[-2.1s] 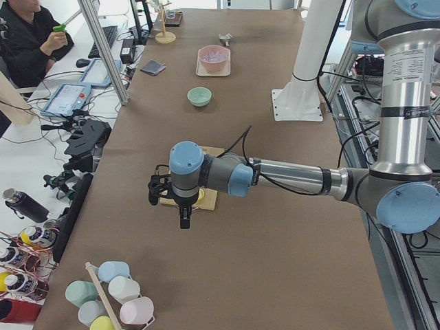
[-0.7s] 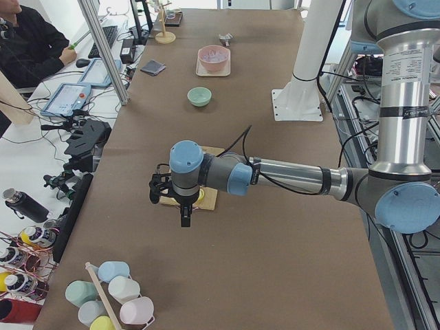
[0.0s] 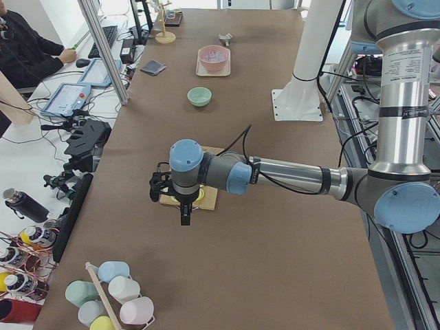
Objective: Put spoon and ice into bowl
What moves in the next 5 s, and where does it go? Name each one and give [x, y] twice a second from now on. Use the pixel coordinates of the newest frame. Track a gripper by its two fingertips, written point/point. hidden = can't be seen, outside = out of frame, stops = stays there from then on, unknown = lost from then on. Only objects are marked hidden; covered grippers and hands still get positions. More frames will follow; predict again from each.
robot's left gripper: [186, 221]/[188, 197] [186, 220]/[188, 196] [185, 218]/[187, 195] [183, 216]/[186, 193] [182, 215]/[185, 192] [170, 188]/[178, 168] [172, 153]/[177, 136] [181, 151]/[183, 136] [187, 153]/[187, 139] [189, 156]/[189, 145] [190, 157]/[190, 147]
robot's right gripper: [231, 7]/[230, 2] [231, 7]/[230, 2] [231, 7]/[230, 2] [231, 7]/[230, 2] [231, 7]/[230, 2] [222, 4]/outside [216, 6]/[213, 1] [213, 9]/[210, 4] [212, 12]/[209, 8] [210, 17]/[208, 13] [211, 19]/[209, 15]

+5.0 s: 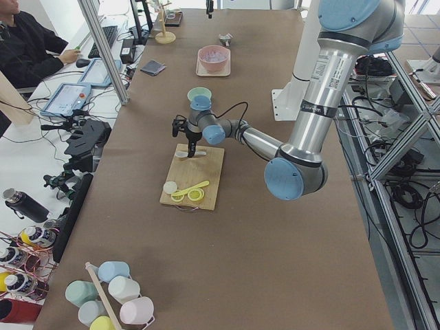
white spoon: [189, 154] [190, 151] [191, 147] [191, 141] [192, 135] stops
robot's left gripper: [189, 157]/[190, 147] [190, 155]/[191, 151] [193, 145]/[193, 142] [194, 137]/[195, 134] stops
robot's right gripper: [211, 19]/[209, 15] [211, 20]/[209, 16] [209, 19]/[207, 16] [206, 28]/[205, 24] [209, 41]/[208, 36] [213, 51]/[213, 46] [215, 57]/[216, 52] [217, 61]/[217, 56] [216, 61]/[216, 57] [215, 61]/[213, 56] [214, 63]/[211, 59]

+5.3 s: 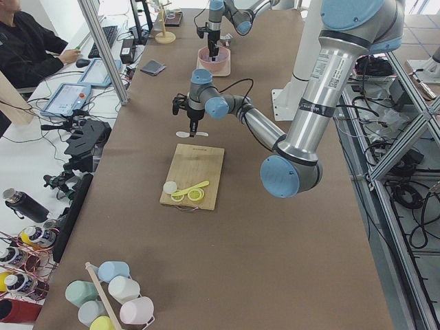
white spoon: [190, 134] [190, 134] [190, 133] [190, 132] [189, 130] [188, 118] [191, 103] [197, 94] [205, 96] hidden hidden
clear ice cube: [213, 59] [213, 59] [213, 60] [213, 60] [211, 56] [207, 47] [204, 43] [201, 42] [199, 47] [201, 62] [202, 78]
robot's left gripper: [192, 137]/[192, 134] [192, 137]/[192, 134] [192, 136]/[192, 133] [191, 135]/[192, 132] [191, 134]/[192, 131] [189, 120]/[189, 117] [192, 98]/[192, 94] [198, 95]/[198, 92] [205, 94]/[205, 90] [184, 96]/[185, 83] [166, 123]/[173, 109]
robot's right gripper: [213, 61]/[211, 58] [213, 62]/[211, 58] [213, 63]/[211, 59] [212, 62]/[212, 60] [212, 61]/[211, 59] [207, 48]/[206, 46] [203, 43]/[203, 41] [200, 44]/[200, 43] [199, 47]/[199, 45] [199, 54]/[198, 53] [200, 76]/[200, 74]

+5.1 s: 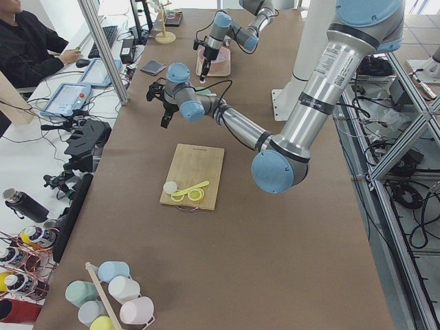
clear ice cube: [202, 82] [200, 87] hidden hidden [198, 100] stops
robot's left gripper: [165, 127]/[173, 113] [166, 132]/[173, 117] [165, 132]/[173, 118] [165, 143]/[174, 128] [159, 163]/[167, 146] [156, 192]/[166, 173] [168, 222]/[176, 199] [181, 236]/[187, 212] [188, 224]/[191, 201] stops
robot's right gripper: [200, 81]/[200, 79] [199, 88]/[199, 85] [200, 86]/[200, 80] [203, 60]/[203, 52] [211, 31]/[208, 23] [214, 9]/[211, 4] [216, 6]/[214, 1] [218, 7]/[217, 2] stops

